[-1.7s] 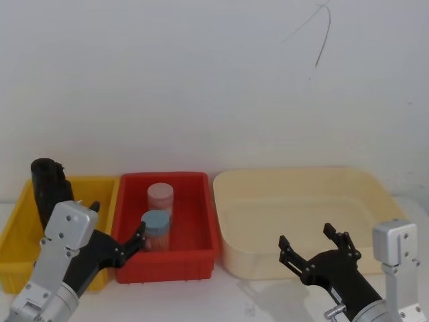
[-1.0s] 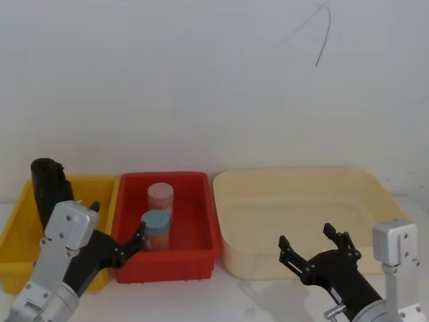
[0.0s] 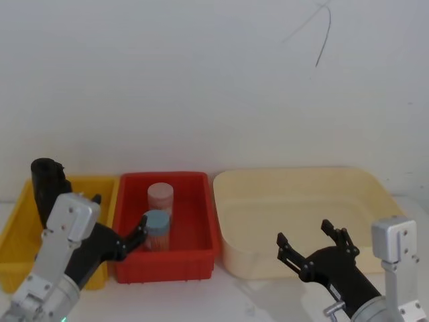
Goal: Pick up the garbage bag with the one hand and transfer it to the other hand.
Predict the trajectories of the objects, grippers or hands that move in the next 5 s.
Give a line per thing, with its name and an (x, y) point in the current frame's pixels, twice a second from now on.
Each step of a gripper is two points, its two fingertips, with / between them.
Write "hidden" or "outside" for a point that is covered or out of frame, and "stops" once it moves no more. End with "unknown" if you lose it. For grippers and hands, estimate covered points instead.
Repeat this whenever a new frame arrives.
left gripper: (98, 197)/(144, 217) (74, 187)/(125, 195) (34, 180)/(90, 190) (10, 182)/(64, 204) (6, 184)/(55, 207) (5, 184)/(50, 203) (12, 188)/(52, 203) (23, 193)/(61, 207) (30, 196)/(68, 208) (36, 195)/(74, 204) (40, 194)/(79, 200)
right gripper: (280, 235)/(325, 223) (246, 206)/(290, 190) (205, 188)/(247, 168) (171, 187)/(213, 165) (157, 192)/(198, 169) (152, 195)/(193, 173) (154, 196)/(193, 175) (155, 192)/(195, 173) (155, 193)/(193, 176) (153, 200)/(191, 181) (150, 207)/(188, 187)

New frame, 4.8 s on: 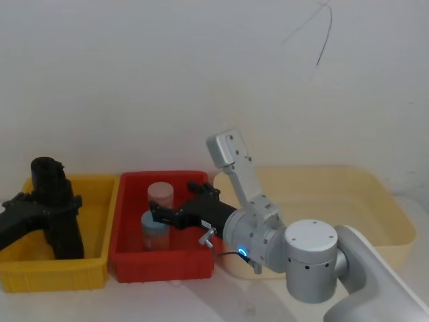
left gripper: (40, 194)/(79, 201) (41, 193)/(80, 200) (41, 193)/(81, 199) (42, 193)/(81, 199) (42, 193)/(81, 199) (42, 193)/(81, 199) (42, 193)/(81, 199) (42, 193)/(81, 199) (44, 193)/(79, 198) (46, 192)/(75, 198) (46, 192)/(70, 198)
right gripper: (152, 204)/(190, 185) (148, 211)/(185, 191) (143, 217)/(179, 196) (143, 222)/(178, 201) (143, 228)/(177, 206) (141, 232)/(175, 209) (141, 232)/(172, 210) (142, 229)/(167, 212) stops

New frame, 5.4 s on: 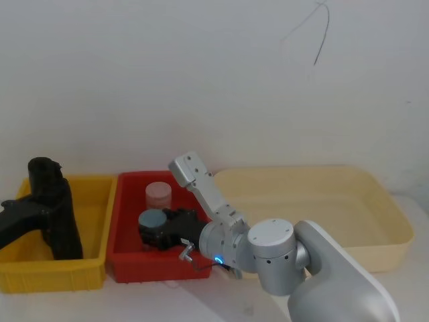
black garbage bag roll: (62, 219) (72, 192) (82, 166) (116, 144) (169, 134) (200, 132) (207, 133) (211, 133) stops
toothpick jar with blue lid: (153, 231) (163, 201) (172, 172) (206, 148) (262, 141) (305, 151) (309, 183) (309, 202) (308, 204) stops
left gripper: (46, 192)/(66, 198) (56, 162)/(77, 172) (67, 132)/(87, 146) (102, 109)/(123, 123) (155, 101)/(176, 115) (187, 99)/(207, 111) (194, 98)/(213, 111) (198, 98)/(218, 111) stops
right gripper: (141, 227)/(164, 213) (151, 197)/(174, 182) (160, 166)/(185, 151) (194, 141)/(221, 128) (250, 134)/(277, 124) (293, 139)/(322, 130) (294, 152)/(331, 141) (292, 160)/(333, 148) (275, 161)/(314, 148) (235, 162)/(273, 145) (203, 157)/(239, 139)

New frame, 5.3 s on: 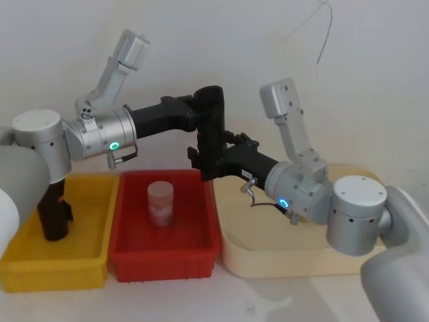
black garbage bag roll: (211, 133) (211, 133) (211, 133) (210, 133) (211, 132) (214, 131) (225, 130) (271, 137) (322, 181) (331, 202) (333, 203)
right gripper: (190, 151)/(225, 135) (190, 147)/(226, 131) (189, 146)/(225, 131) (192, 144)/(221, 133) (196, 142)/(221, 134) (199, 141)/(224, 133) (210, 140)/(235, 133) (255, 141)/(284, 136) (305, 158)/(342, 154) (318, 164)/(360, 161) (324, 166)/(367, 164)

